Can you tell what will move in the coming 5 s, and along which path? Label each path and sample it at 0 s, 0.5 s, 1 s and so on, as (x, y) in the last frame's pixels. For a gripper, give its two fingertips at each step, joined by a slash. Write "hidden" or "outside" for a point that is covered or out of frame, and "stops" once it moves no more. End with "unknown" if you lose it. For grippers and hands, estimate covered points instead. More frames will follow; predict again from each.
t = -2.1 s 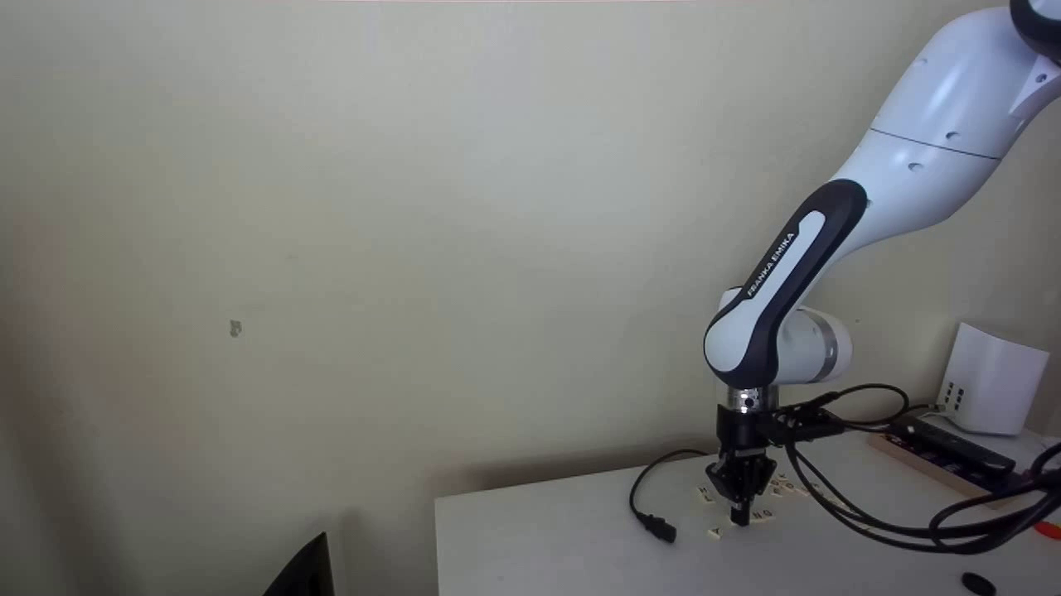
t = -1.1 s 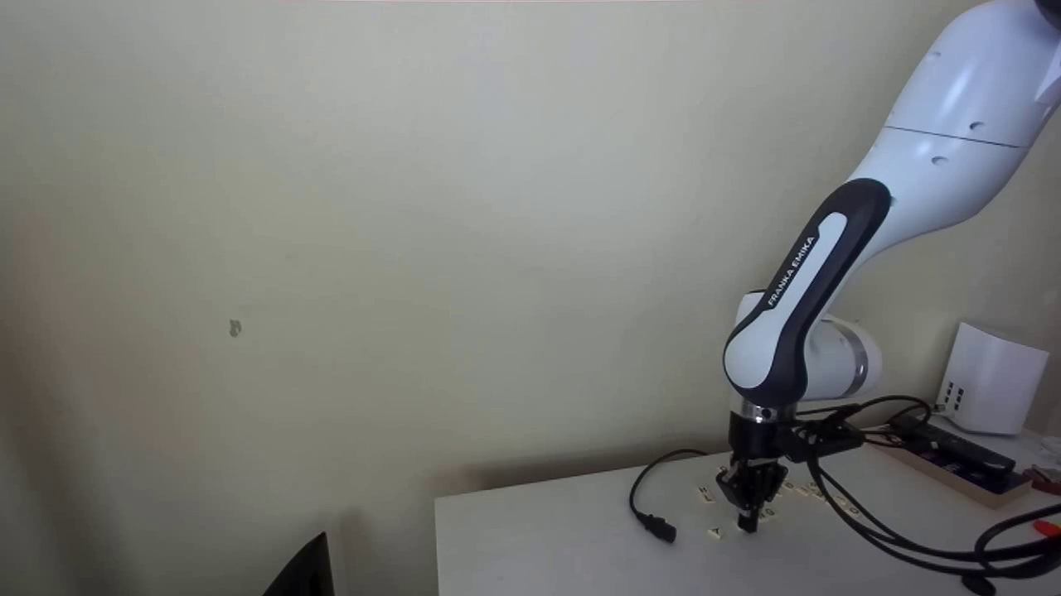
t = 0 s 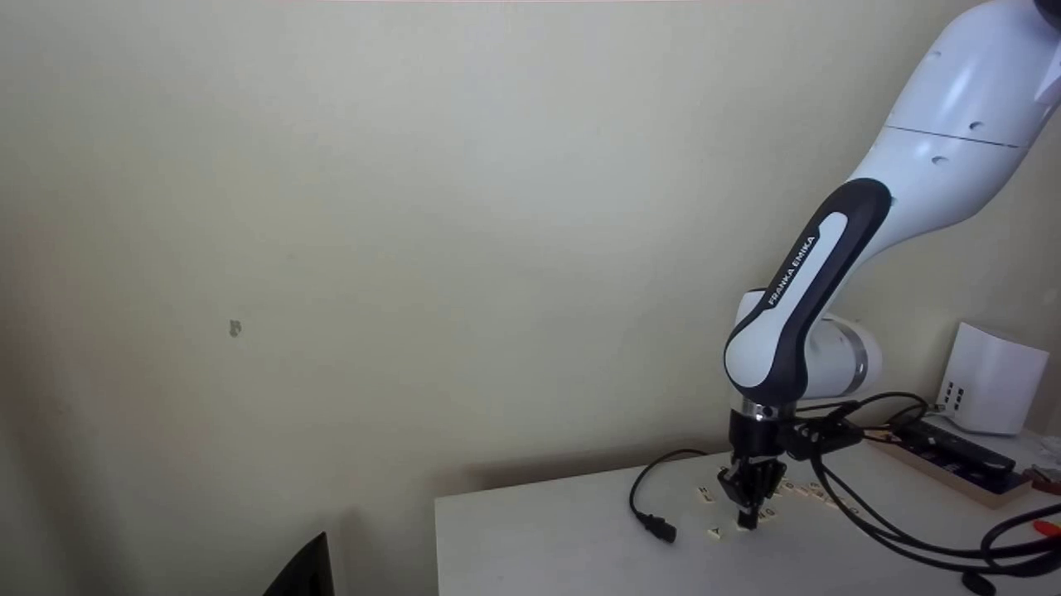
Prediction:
gripper: (748, 525)/(747, 525) (743, 524)/(743, 524) (729, 518)/(729, 519) (724, 523)/(724, 523) (729, 533)/(729, 533) (736, 539)/(735, 539) (735, 533)/(734, 533) (720, 522)/(720, 522) (714, 527)/(713, 527) (722, 529)/(722, 529) (723, 529)/(722, 529)

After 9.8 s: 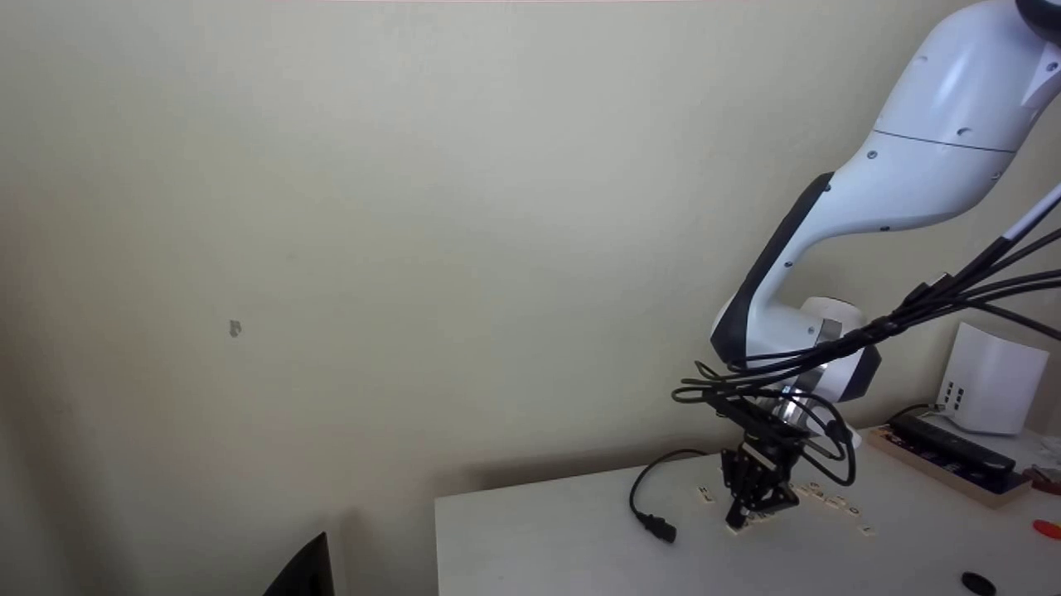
gripper: (735, 526)/(735, 525) (739, 526)/(738, 525) (743, 528)/(743, 527) (739, 516)/(739, 516) (759, 522)/(759, 521) (761, 509)/(760, 508) (755, 506)/(755, 506) (757, 507)/(756, 506) (762, 512)/(761, 512) stops

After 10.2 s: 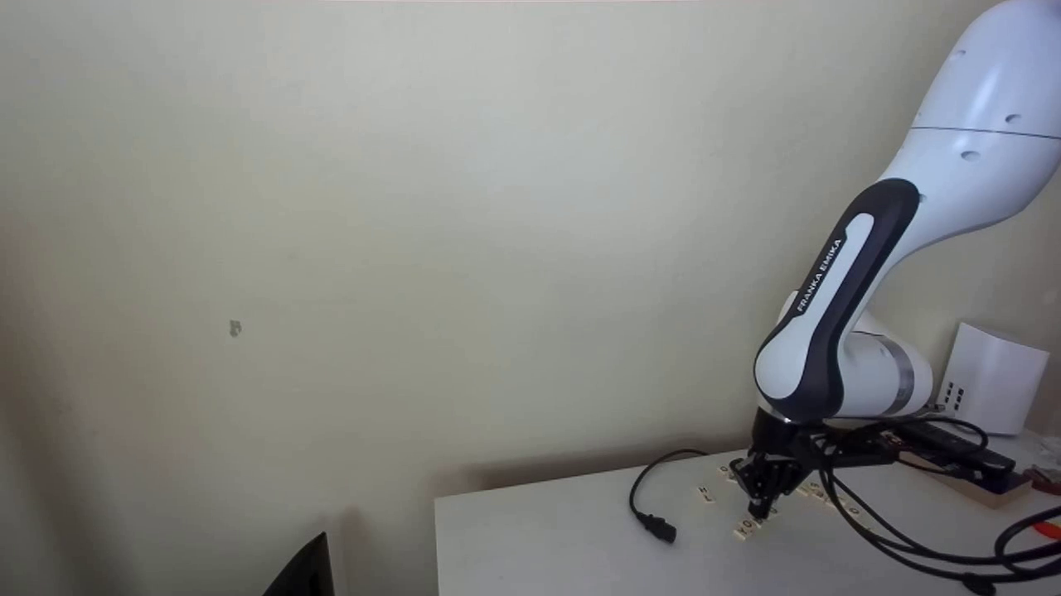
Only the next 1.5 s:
gripper: (758, 515)/(755, 515) (776, 499)/(748, 504) (789, 488)/(747, 501) (796, 481)/(757, 499)

